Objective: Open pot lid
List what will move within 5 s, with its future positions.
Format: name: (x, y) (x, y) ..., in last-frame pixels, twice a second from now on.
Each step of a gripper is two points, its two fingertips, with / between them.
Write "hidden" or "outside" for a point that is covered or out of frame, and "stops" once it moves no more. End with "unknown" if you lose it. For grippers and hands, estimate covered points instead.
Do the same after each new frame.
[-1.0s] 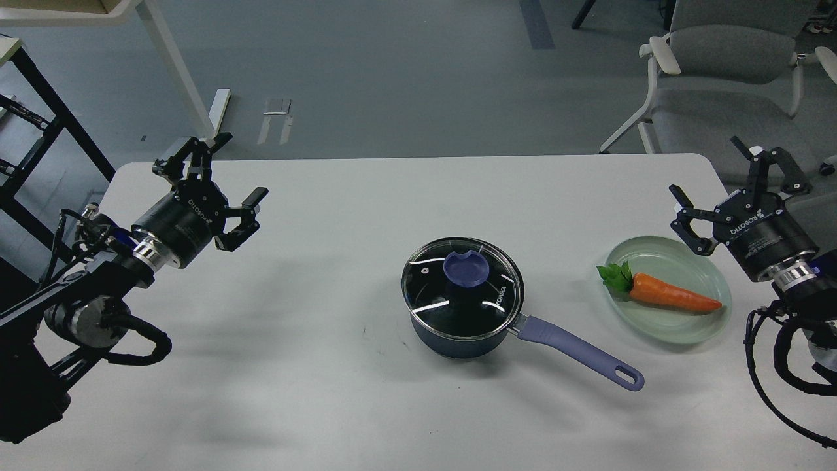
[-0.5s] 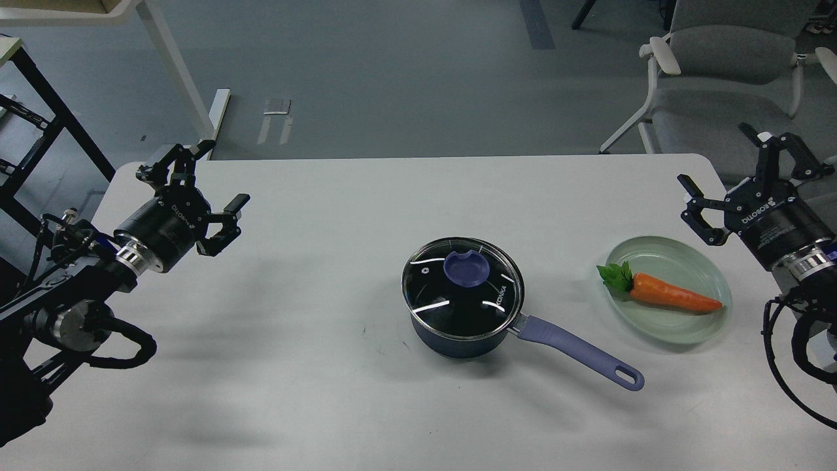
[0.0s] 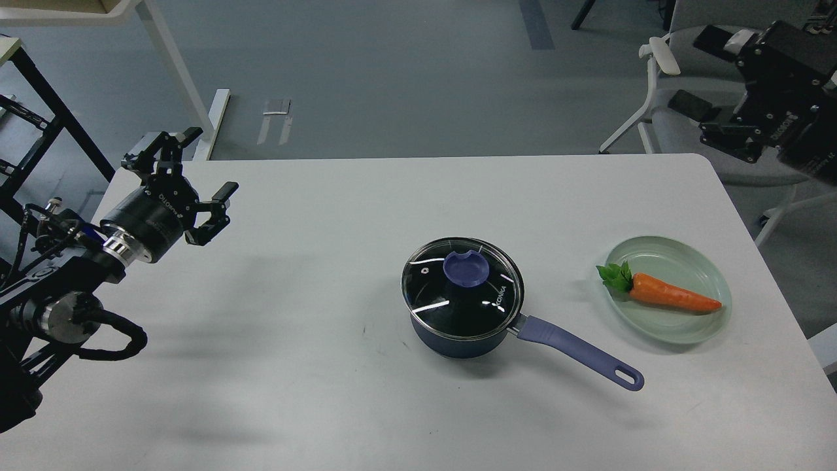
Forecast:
robot's left gripper: (199, 129)/(234, 180) (199, 122)/(233, 173) (194, 119)/(229, 171) (199, 118)/(234, 169) (198, 117)/(233, 169) (198, 117)/(233, 169) (239, 119)/(262, 171) (412, 156)/(388, 154) (490, 278)/(471, 222) (487, 295)/(469, 242) (479, 302)/(461, 252)
robot's right gripper: (671, 40)/(657, 93) (519, 251)/(547, 222) (550, 347)/(567, 298) (573, 378)/(591, 335) (570, 376)/(583, 347) (574, 371)/(582, 352) stops

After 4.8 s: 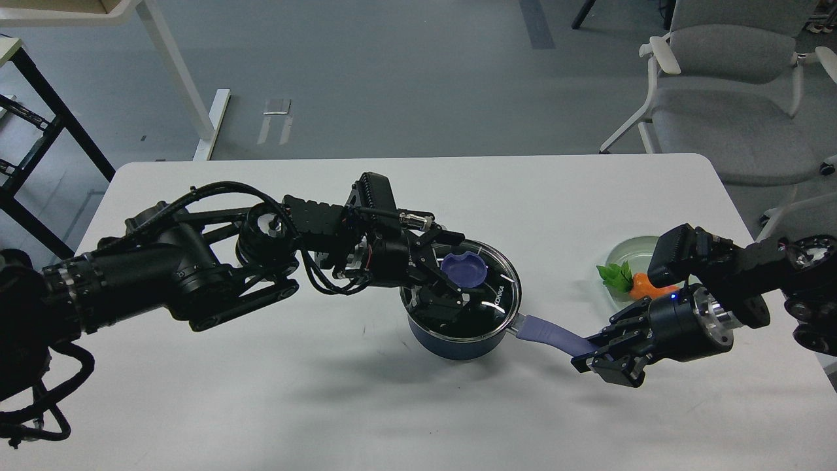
glass lid with purple knob: (460, 288) (462, 289) (408, 231) (316, 226) (234, 269) (226, 287) (230, 296) stops
robot's left gripper: (481, 298)/(463, 246) (480, 292)/(471, 267) (471, 249)/(464, 229) (306, 208)/(296, 189) (234, 269)/(222, 253) (233, 286)/(217, 265) (237, 299)/(207, 261) (260, 209)/(223, 199) (190, 34)/(216, 93) (219, 88)/(246, 146) (220, 92)/(249, 148)
robot's right gripper: (573, 366)/(580, 350) (573, 367)/(580, 351) (575, 367)/(582, 351) (575, 368)/(582, 352) (575, 368)/(582, 352) (577, 367)/(584, 351) (577, 367)/(584, 351) (577, 368)/(585, 352) (577, 371)/(588, 348) (588, 333)/(612, 294) (651, 47)/(655, 95)

